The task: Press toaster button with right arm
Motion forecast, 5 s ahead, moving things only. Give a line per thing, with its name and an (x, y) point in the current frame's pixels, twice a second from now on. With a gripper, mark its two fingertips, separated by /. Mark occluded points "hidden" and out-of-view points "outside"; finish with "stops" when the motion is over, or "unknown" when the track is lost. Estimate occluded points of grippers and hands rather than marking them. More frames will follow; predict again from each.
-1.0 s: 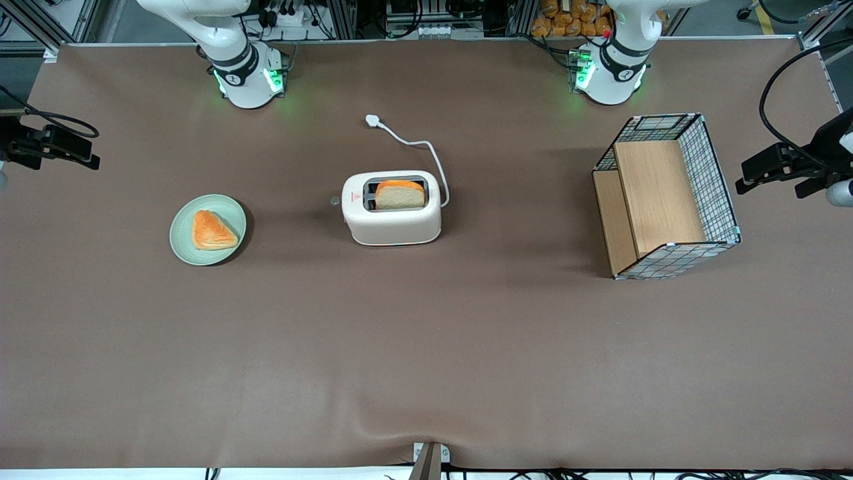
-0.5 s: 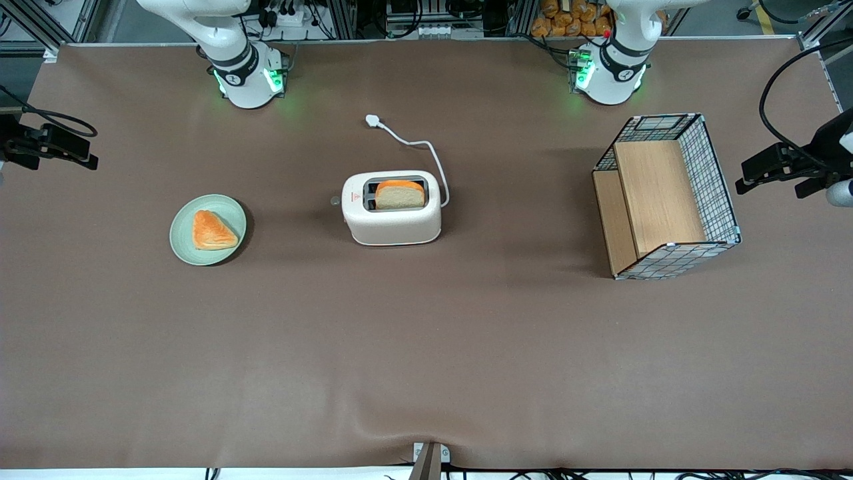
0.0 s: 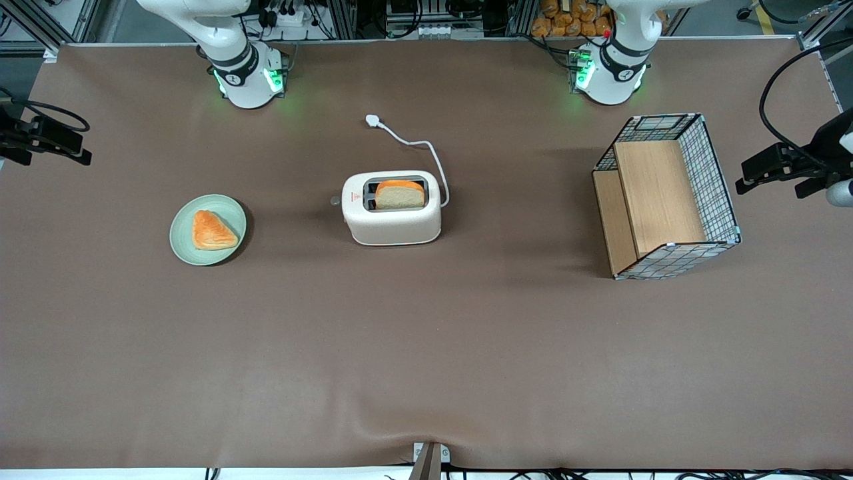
gripper: (34, 161)/(89, 160) (82, 159)/(128, 154) (154, 169)/(190, 168) (223, 177)/(234, 176) (284, 188)/(284, 188) (318, 194)/(318, 194) (330, 198)/(331, 198) (332, 200)/(332, 200) (337, 201)/(337, 201) stops

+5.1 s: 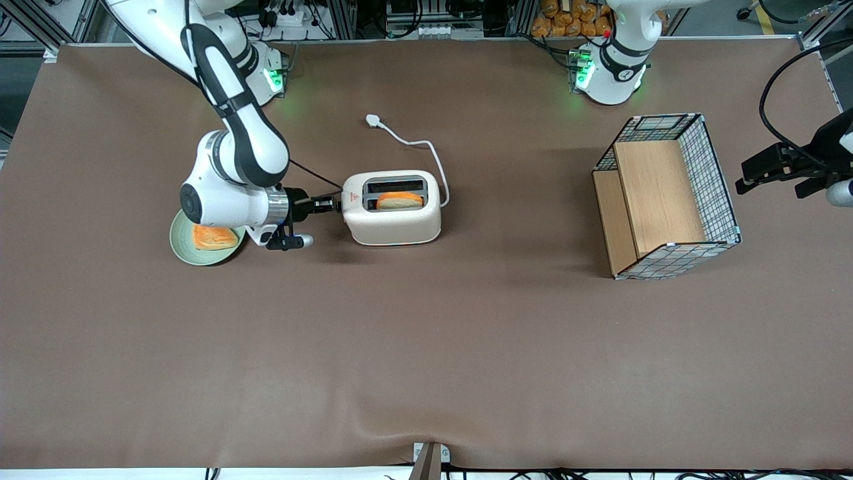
gripper: (342, 206)/(342, 206) (341, 208)/(342, 208) (341, 209)/(341, 209) (342, 210)/(342, 210) (342, 209)/(342, 209) (342, 213)/(343, 213) (298, 226)/(318, 221) (238, 247)/(267, 241) (137, 245)/(175, 239) (63, 198)/(108, 194) (57, 176)/(107, 177)

